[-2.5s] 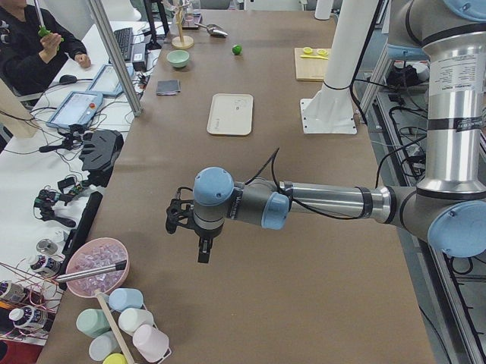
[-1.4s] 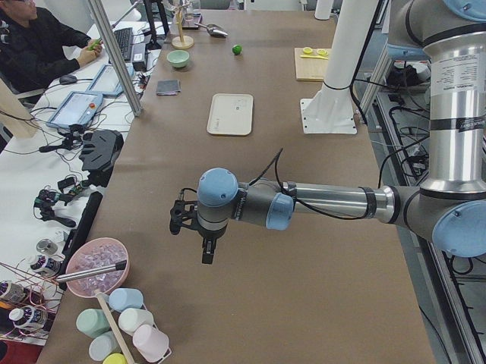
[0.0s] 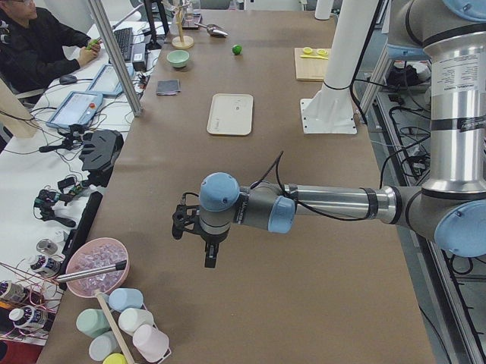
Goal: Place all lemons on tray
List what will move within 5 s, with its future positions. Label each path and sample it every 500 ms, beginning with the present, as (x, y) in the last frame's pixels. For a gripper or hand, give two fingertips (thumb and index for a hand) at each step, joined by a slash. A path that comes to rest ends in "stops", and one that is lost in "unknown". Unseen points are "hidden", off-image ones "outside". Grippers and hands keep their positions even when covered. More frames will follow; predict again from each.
robot's left gripper: (210, 262)/(214, 234) (210, 262)/(214, 234) (209, 261)/(213, 233) (200, 249)/(206, 222) (196, 232)/(205, 207) (187, 217)/(199, 195) (186, 215)/(198, 194) (184, 215)/(197, 195) (184, 217)/(197, 197) (184, 218)/(197, 197) (189, 218)/(202, 199)
robot's right gripper: (254, 5)/outside (254, 5)/outside (252, 5)/outside (243, 6)/(242, 1) (238, 17)/(234, 12) (238, 31)/(232, 26) (240, 45)/(233, 40) (241, 51)/(233, 46) (241, 55)/(235, 51) (234, 54)/(230, 52) (231, 51)/(228, 49)

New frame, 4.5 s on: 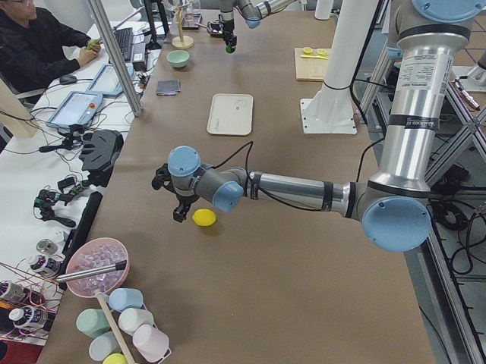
yellow lemon: (204, 218) (204, 218) (204, 218) (204, 218) (205, 218) (205, 214) (202, 192) (205, 163) (214, 133) (224, 118) (228, 116)
green lime: (230, 49) (229, 49) (228, 50) (227, 50) (227, 51) (227, 53) (229, 58) (231, 66) (233, 79) (232, 89) hidden
robot's left gripper: (184, 218)/(197, 197) (189, 218)/(202, 199) (200, 220)/(210, 201) (196, 225)/(204, 206) (195, 224)/(203, 206) (199, 226)/(207, 208) (202, 211)/(207, 197) (202, 169)/(205, 155) (214, 138)/(214, 126) (225, 124)/(224, 112) (234, 119)/(233, 108)
robot's right gripper: (234, 54)/(230, 51) (230, 51)/(228, 49) (229, 52)/(228, 50) (228, 54)/(227, 53) (227, 55)/(226, 54) (227, 58)/(226, 56) (229, 62)/(229, 60) (231, 70)/(232, 68) (233, 85)/(234, 82) (230, 95)/(231, 92) (229, 100)/(231, 96)

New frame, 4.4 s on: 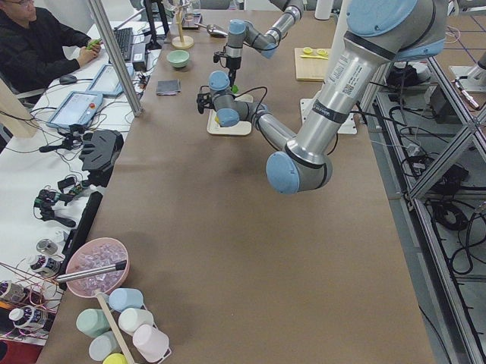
green lime: (232, 89) hidden hidden hidden hidden hidden hidden hidden (232, 100) stops
green-handled reacher tool: (120, 22) (120, 22) (120, 22) (120, 22) (119, 22) (115, 21) (111, 24) (108, 28) (105, 32) (102, 36) (100, 39)
hand on the left: (91, 47)/(99, 45) (91, 47)/(99, 45) (91, 47)/(99, 45) (91, 47)/(99, 45) (90, 47)/(99, 45) (88, 46)/(97, 45) (84, 49)/(92, 49) (79, 53)/(85, 55) (74, 57)/(79, 60) (72, 63)/(77, 67) (72, 69)/(77, 75)
hand on the right: (90, 43)/(98, 44) (90, 43)/(98, 44) (90, 43)/(98, 44) (90, 43)/(98, 44) (90, 43)/(98, 44) (89, 43)/(96, 43) (86, 43)/(94, 44) (84, 43)/(90, 44) (81, 43)/(87, 45) (82, 46)/(89, 47) (85, 50)/(92, 49)
robot's left gripper: (223, 126)/(222, 115) (232, 120)/(232, 108) (235, 119)/(234, 108) (230, 122)/(229, 111) (228, 123)/(228, 112) (224, 120)/(225, 105) (207, 129)/(212, 114) (195, 149)/(200, 132) (187, 172)/(192, 154) (177, 192)/(187, 172) (168, 226)/(181, 204)
robot's right gripper: (230, 94)/(232, 90) (229, 99)/(231, 95) (231, 103)/(232, 99) (231, 104)/(233, 98) (227, 98)/(229, 92) (220, 83)/(223, 79) (220, 61)/(219, 57) (221, 44)/(220, 40) (231, 31)/(229, 27) (241, 19)/(238, 13) (250, 12)/(248, 5)

